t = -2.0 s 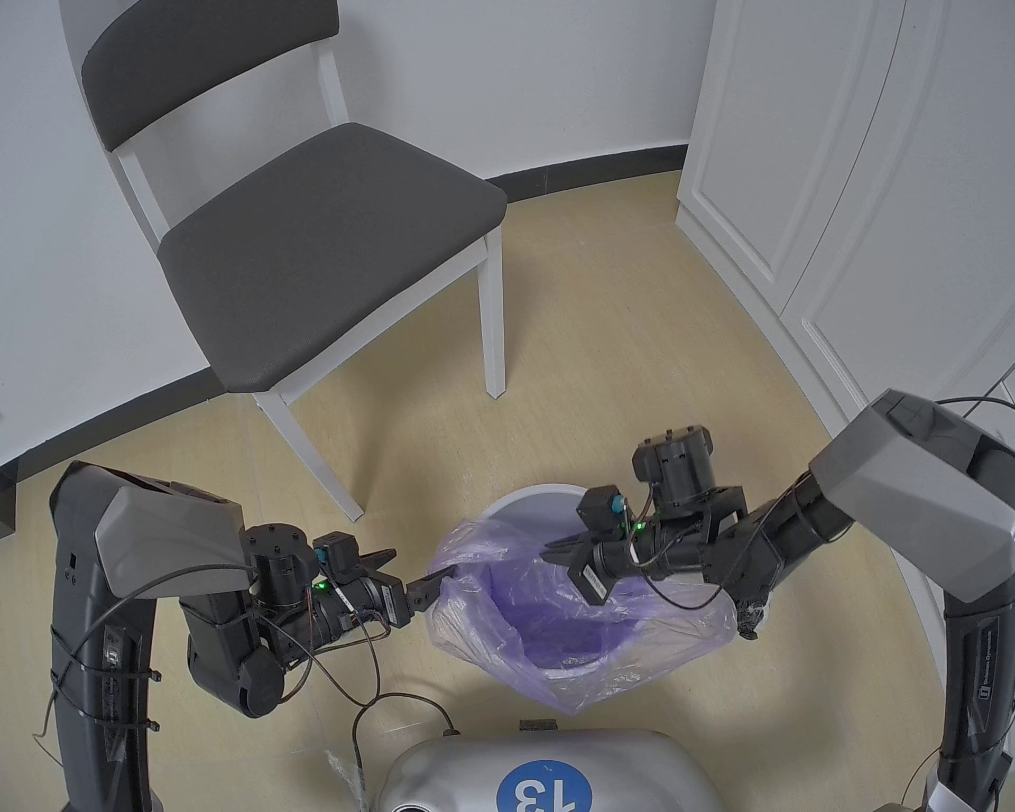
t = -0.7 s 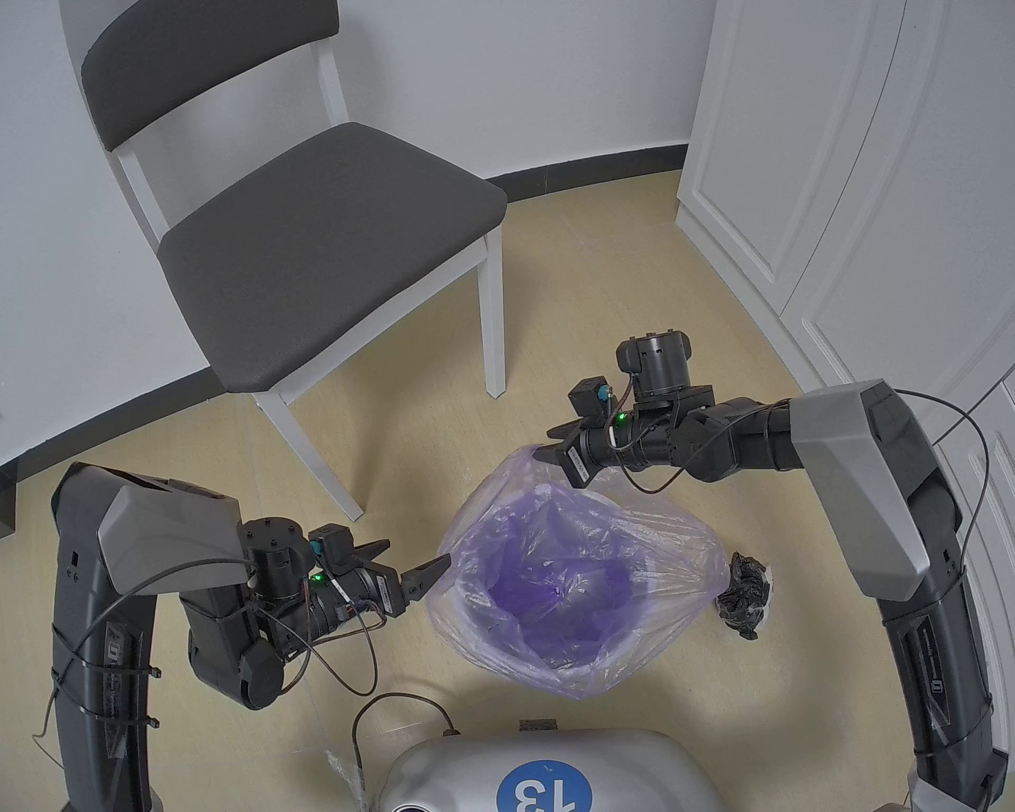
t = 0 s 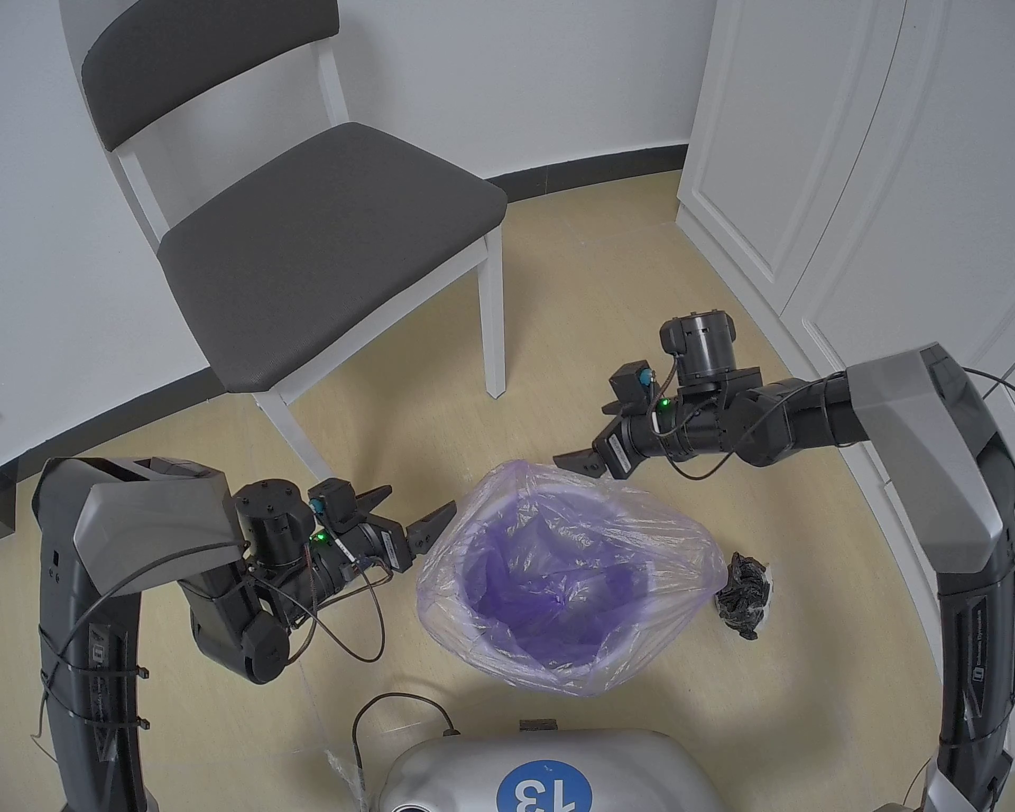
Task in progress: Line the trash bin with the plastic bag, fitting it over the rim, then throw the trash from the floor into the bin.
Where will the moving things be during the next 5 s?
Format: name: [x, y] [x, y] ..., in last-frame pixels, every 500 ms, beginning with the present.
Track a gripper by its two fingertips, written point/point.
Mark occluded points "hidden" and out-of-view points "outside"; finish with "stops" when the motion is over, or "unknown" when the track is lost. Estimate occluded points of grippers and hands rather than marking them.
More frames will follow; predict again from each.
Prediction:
robot's left gripper: [396, 493]/[458, 513] [425, 481]/[489, 509] [439, 464]/[506, 494] [431, 458]/[497, 484] [422, 467]/[484, 491] [406, 447]/[471, 470] [385, 486]/[455, 515] [373, 533]/[444, 566] [385, 576]/[450, 609] [383, 577]/[447, 608] [391, 574]/[453, 602]
robot's right gripper: [562, 467]/[610, 420] [617, 526]/[660, 467] [631, 530]/[672, 474] [623, 497]/[668, 449] [617, 508]/[660, 464] [625, 481]/[672, 439] [666, 528]/[709, 476] [679, 598]/[719, 540] [670, 632]/[709, 575] [661, 621]/[699, 569] [680, 623]/[710, 573]

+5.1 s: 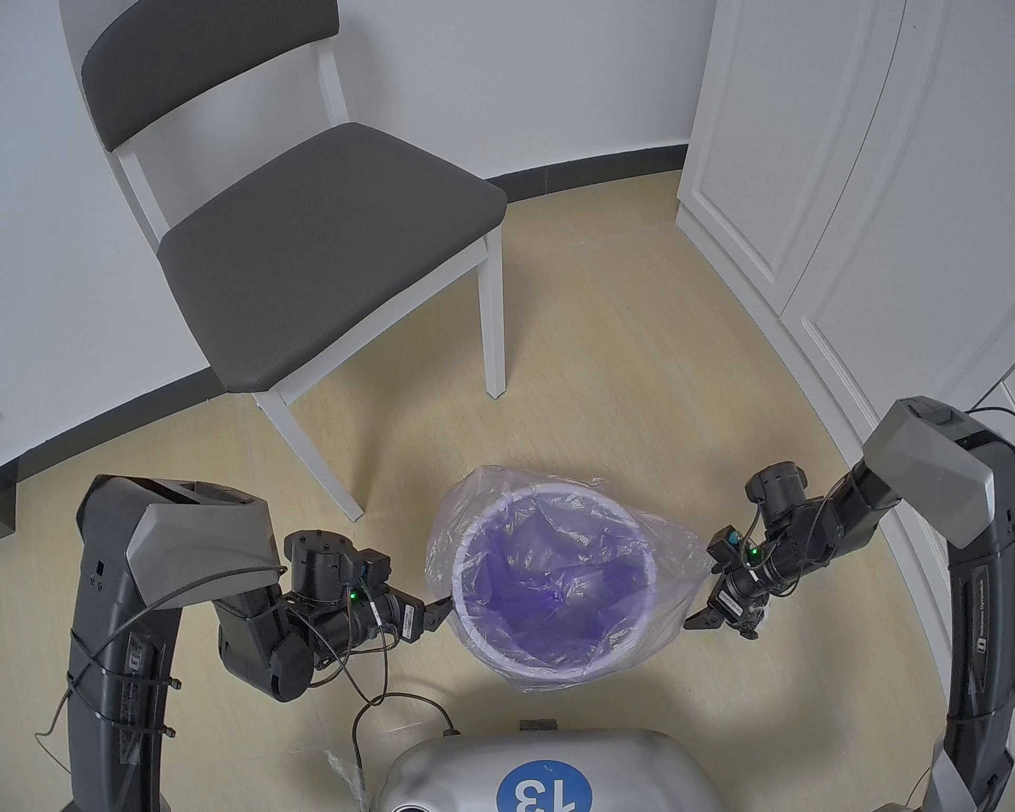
robot's left gripper: [392, 573]/[454, 601] [390, 573]/[453, 603] [390, 573]/[455, 604] [389, 574]/[454, 605] [393, 564]/[455, 592] [392, 553]/[453, 577] [384, 568]/[446, 594] [359, 568]/[425, 598] [318, 536]/[389, 566] [271, 509]/[346, 536] [268, 503]/[343, 529]
robot's right gripper: [687, 621]/[716, 570] [718, 577]/[753, 521] [672, 570]/[711, 515] [663, 602]/[695, 545] [650, 592]/[676, 535] [646, 573]/[672, 521] [660, 561]/[687, 511] [691, 565]/[718, 504] [586, 630]/[611, 546] [587, 662]/[604, 586] [603, 663]/[616, 604]

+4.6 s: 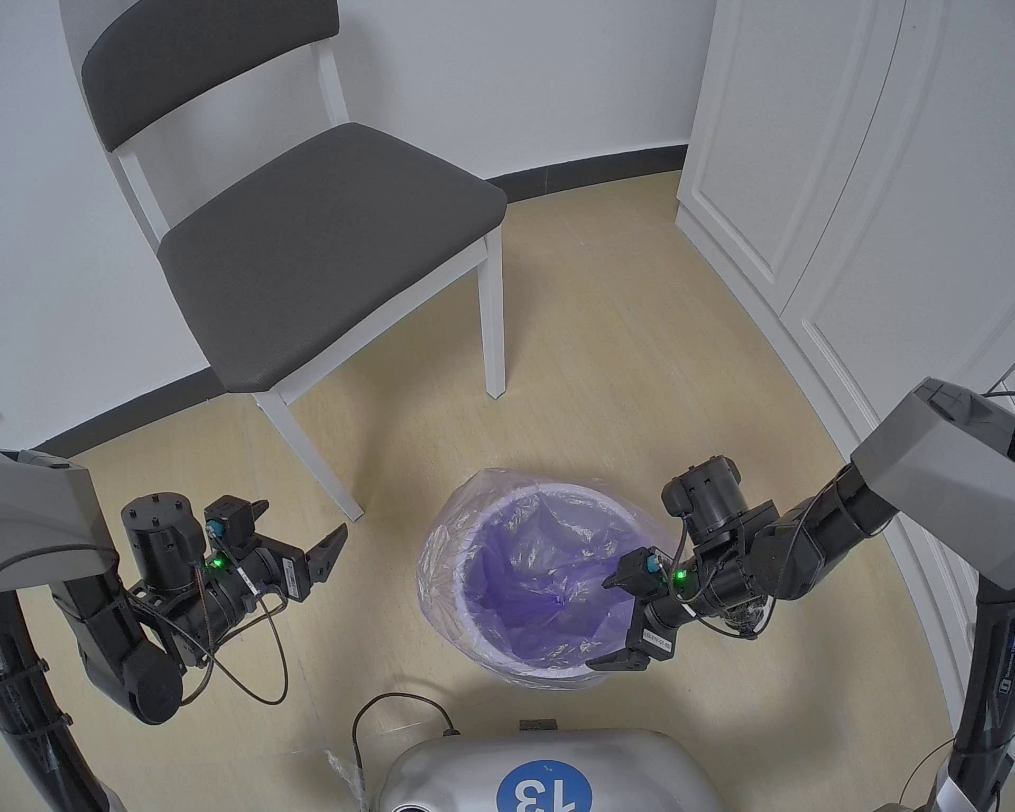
robot's left gripper: [270, 507]/[345, 533] [268, 503]/[343, 528] [265, 505]/[341, 532] [263, 513]/[340, 540] [263, 512]/[339, 538] [259, 512]/[335, 537] [247, 513]/[322, 537] [245, 511]/[320, 536] [222, 514]/[297, 535] stops
robot's right gripper: [591, 664]/[607, 590] [607, 649]/[615, 615] [619, 643]/[620, 639] [625, 672]/[626, 669] [625, 657]/[626, 654] [619, 681]/[633, 622] [644, 676]/[661, 603] [624, 674]/[639, 594] [573, 671]/[585, 597] [577, 642]/[579, 628] [570, 662]/[571, 659]

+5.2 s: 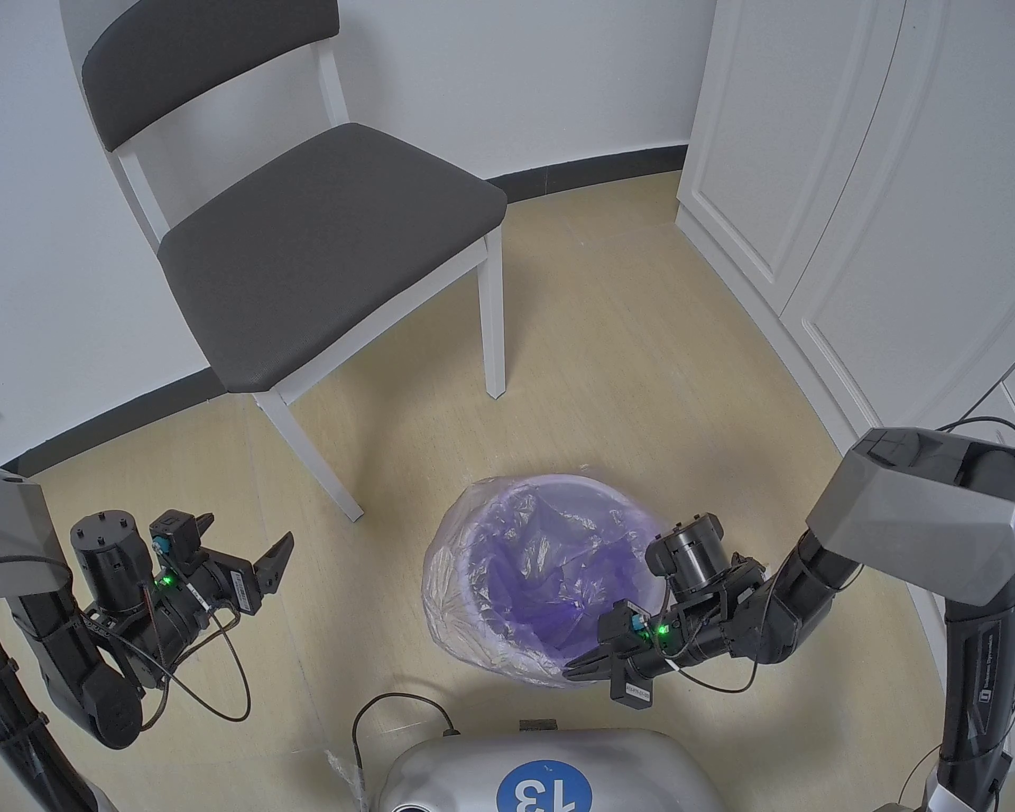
robot's left gripper: [215, 521]/[291, 543] [215, 520]/[290, 542] [218, 510]/[296, 534] [239, 518]/[318, 546] [260, 546]/[338, 577] [277, 555]/[353, 589] [278, 554]/[355, 588] [280, 562]/[358, 596] [302, 563]/[378, 595] [365, 561]/[431, 590] [397, 552]/[455, 575]
robot's right gripper: [565, 678]/[565, 674] [557, 673]/[558, 669] [565, 689]/[565, 685] [571, 724]/[578, 659] [596, 743]/[605, 666] [645, 666]/[669, 586] [679, 579]/[705, 515] [667, 542]/[691, 489] [633, 546]/[656, 498] [635, 565]/[658, 518] [632, 559]/[655, 510]

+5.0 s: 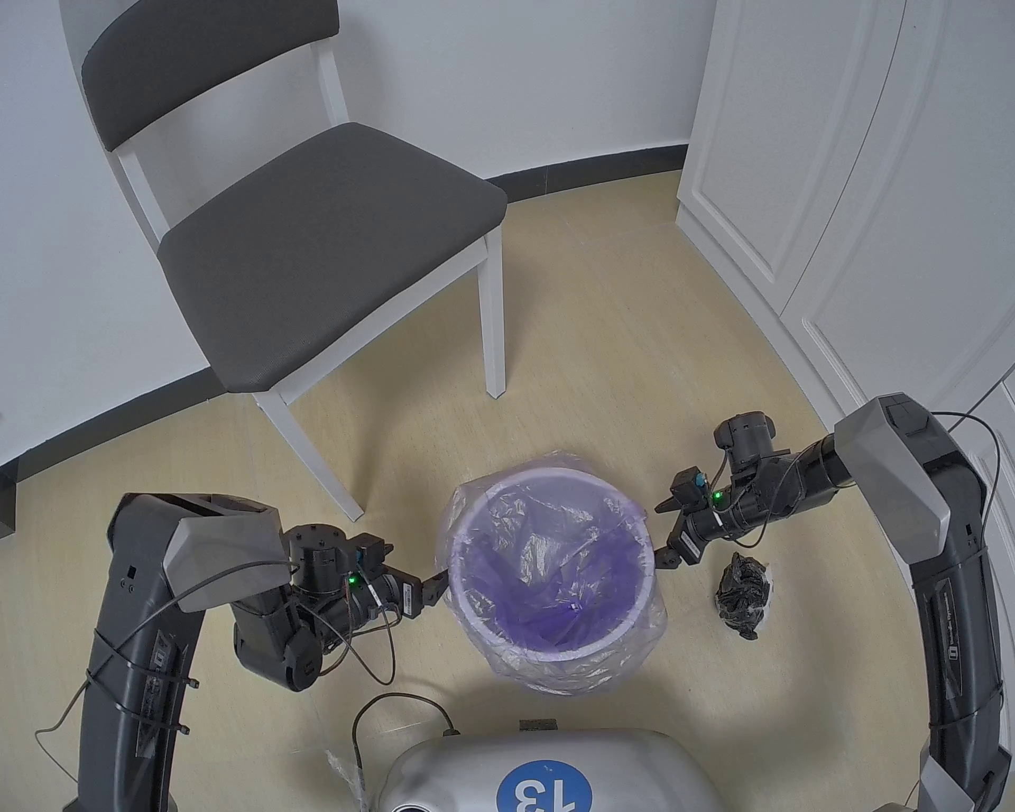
purple plastic bag: [550, 574] [542, 569] [538, 577] [539, 580] [540, 580] [541, 580] [541, 580] [540, 580] [534, 576] [531, 579] [532, 586]
robot's left gripper: [397, 552]/[455, 575] [404, 548]/[459, 571] [394, 549]/[453, 572] [358, 550]/[420, 574] [301, 537]/[367, 557] [213, 522]/[282, 535] [192, 499]/[262, 511] [184, 503]/[254, 514] [183, 511]/[253, 523] stops
robot's right gripper: [632, 559]/[655, 510] [614, 557]/[637, 507] [621, 562]/[643, 514] [658, 523]/[681, 471] [613, 515]/[645, 445] [543, 580]/[576, 494] [530, 559]/[564, 483] [545, 521]/[546, 517] [551, 476]/[553, 473] [542, 479]/[561, 452] [527, 488]/[580, 428]

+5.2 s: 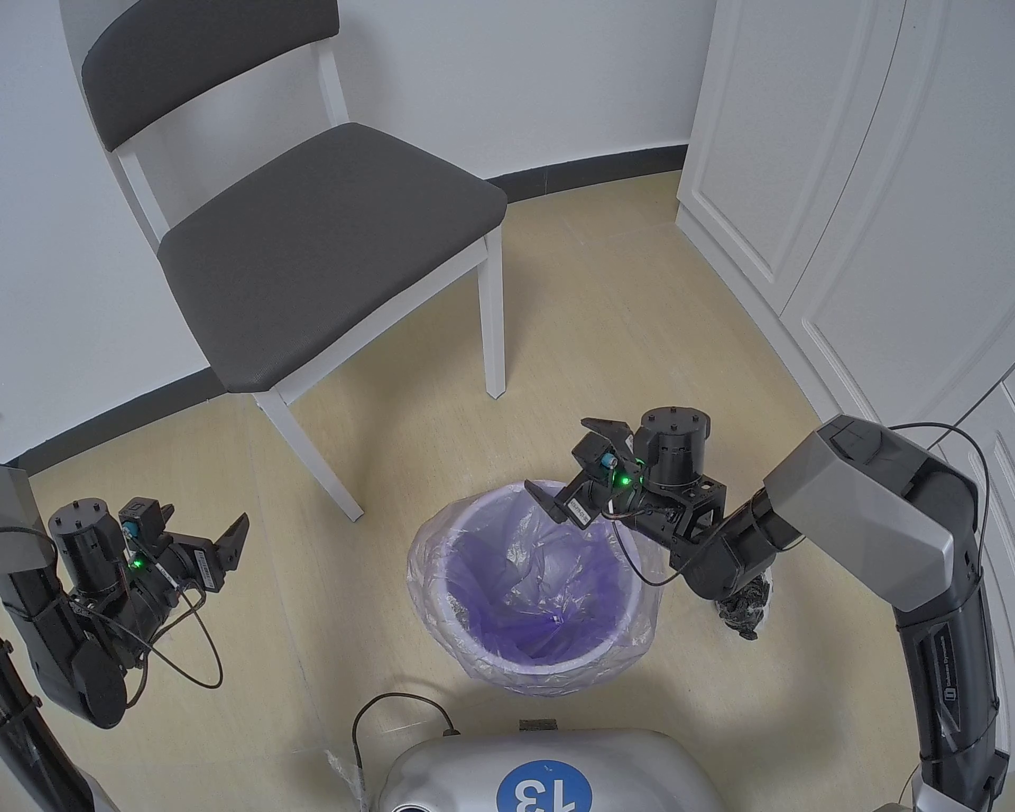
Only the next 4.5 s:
robot's left gripper: [174, 512]/[245, 524] [168, 511]/[239, 524] [165, 496]/[237, 509] [176, 452]/[256, 474] [188, 455]/[268, 477] [181, 425]/[262, 449] [180, 421]/[264, 456] [178, 432]/[264, 472] [179, 435]/[265, 476] [190, 452]/[276, 496]
robot's right gripper: [528, 477]/[583, 421] [540, 470]/[594, 420] [566, 425]/[628, 383] [679, 427]/[742, 396] [799, 402]/[867, 375] [813, 558]/[873, 499] [751, 588]/[808, 538] [724, 603]/[777, 562] [729, 599]/[760, 576] [745, 577]/[748, 575]

